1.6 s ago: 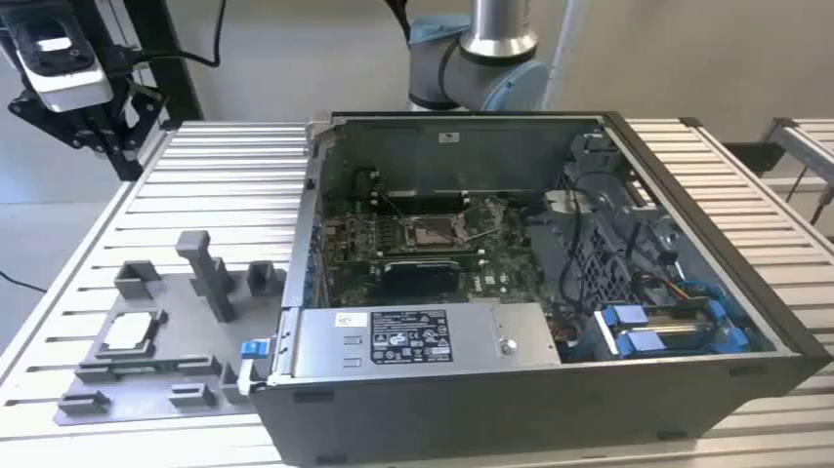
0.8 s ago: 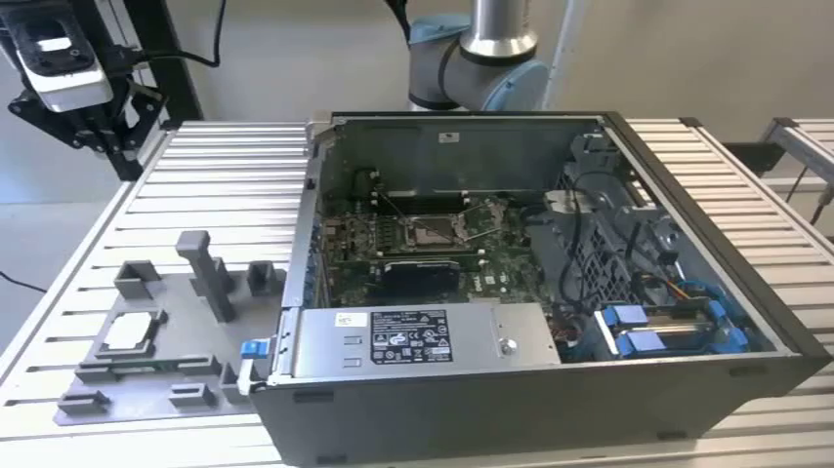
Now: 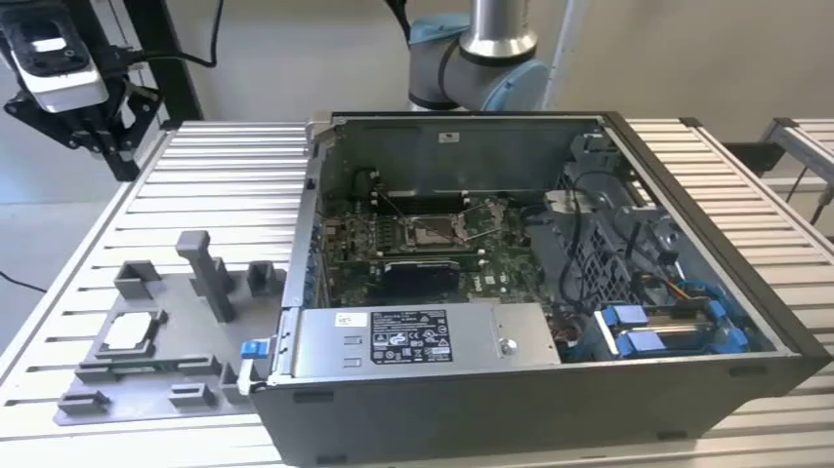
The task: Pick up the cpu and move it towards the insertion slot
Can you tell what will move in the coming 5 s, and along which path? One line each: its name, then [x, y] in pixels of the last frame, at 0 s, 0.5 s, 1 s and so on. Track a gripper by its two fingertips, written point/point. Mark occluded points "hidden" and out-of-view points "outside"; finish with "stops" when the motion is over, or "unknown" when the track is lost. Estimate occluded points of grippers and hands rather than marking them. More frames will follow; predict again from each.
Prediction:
black two-finger gripper: [123, 178]/[132, 177] [109, 185]/[118, 183] [95, 191]/[105, 190] [81, 198]/[91, 196] [74, 206]/[85, 205] [71, 214]/[81, 213] [68, 220]/[79, 218] [65, 220]/[81, 218] [61, 220]/[84, 218] [55, 219]/[90, 218] [48, 219]/[95, 218]

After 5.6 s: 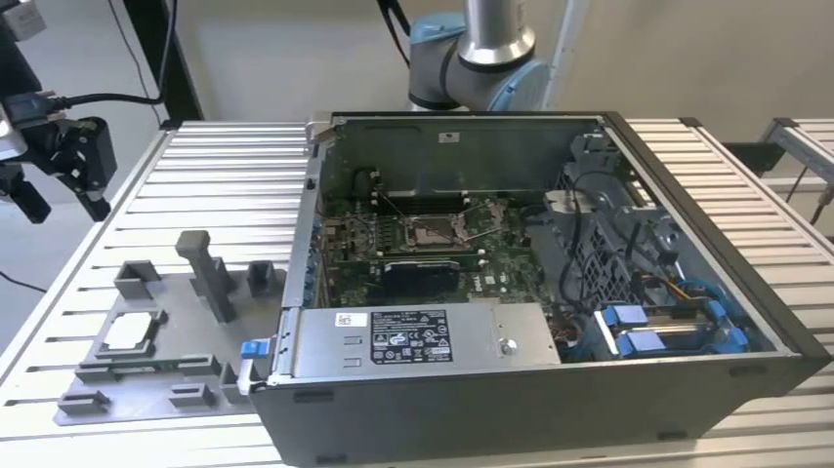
black two-finger gripper: [40, 218]/[102, 217] [45, 228]/[105, 225] [48, 234]/[107, 231] [51, 239]/[110, 237] [54, 244]/[112, 242] [59, 253]/[115, 250] [62, 259]/[118, 257] [66, 265]/[120, 262] [69, 271]/[123, 268] [72, 280]/[125, 277] [74, 291]/[126, 289]

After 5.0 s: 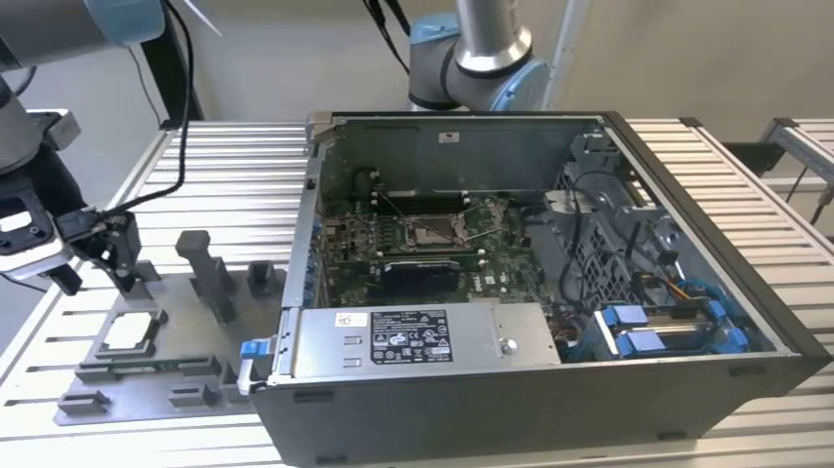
black two-finger gripper: [74, 291]/[126, 289] [78, 296]/[130, 293] [82, 301]/[133, 298] [86, 306]/[136, 303] [90, 311]/[139, 308] [94, 316]/[143, 313] [97, 320]/[147, 318] [100, 326]/[149, 323] [101, 331]/[150, 328] stops

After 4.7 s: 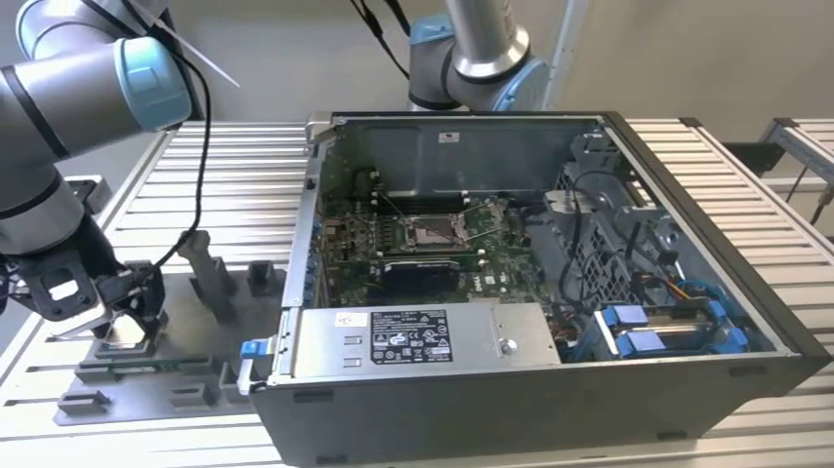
silver square CPU: [129, 330] [129, 330] [129, 330] [129, 330] [129, 330] [124, 325] [117, 320] [111, 314] [104, 308] [98, 302] [93, 296]
black two-finger gripper: [103, 335]/[151, 333] [103, 335]/[151, 333] [104, 336]/[151, 334] [105, 337]/[151, 334] [107, 337]/[150, 334] [102, 332]/[146, 329] [96, 326]/[141, 323] [90, 319]/[136, 317] [84, 313]/[131, 311] [79, 307]/[126, 305] [74, 302]/[121, 299]

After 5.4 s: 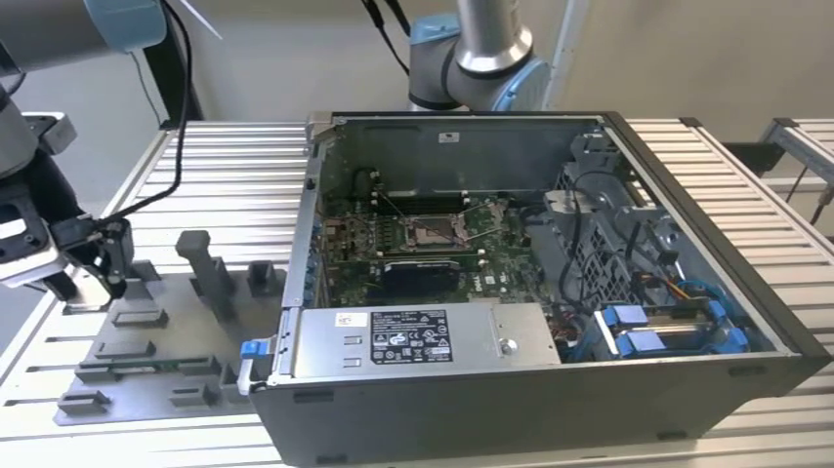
silver square CPU: [87, 291] [83, 286] [80, 282] [76, 277] [73, 273] [70, 269] [64, 261] [59, 254] [56, 250] [49, 241] [42, 233]
black two-finger gripper: [69, 296]/[117, 294] [63, 292]/[113, 289] [58, 287]/[110, 284] [55, 282]/[107, 279] [51, 277]/[104, 274] [48, 273]/[102, 270] [43, 264]/[97, 261] [38, 257]/[93, 254] [34, 252]/[90, 250] [26, 243]/[84, 241] [18, 234]/[78, 232]

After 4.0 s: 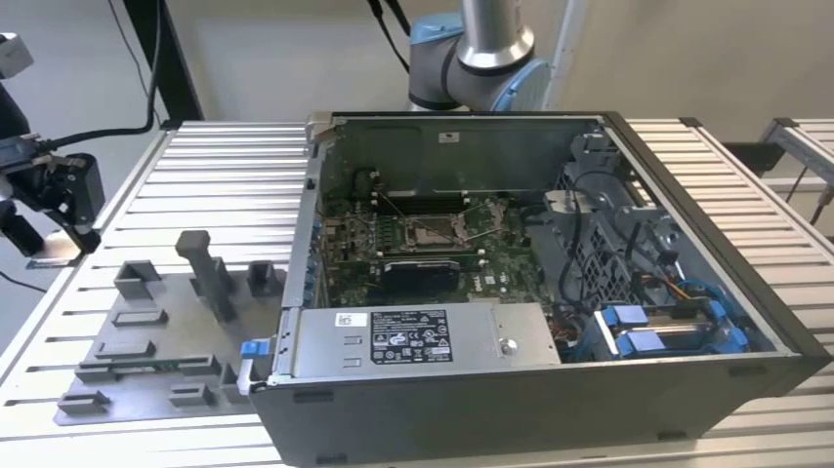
silver square CPU: [56, 250] [49, 241] [42, 233] [35, 224] [25, 211] [14, 198] [12, 195] [12, 195] [22, 194] [36, 194] [54, 193]
black two-finger gripper: [34, 252]/[90, 250] [26, 243]/[84, 241] [18, 234]/[78, 232] [11, 225]/[72, 223] [5, 212]/[63, 210] [1, 198]/[53, 196] [0, 195]/[51, 194] [0, 195]/[51, 194] [3, 194]/[61, 193] [10, 194]/[74, 192] [29, 194]/[92, 192]

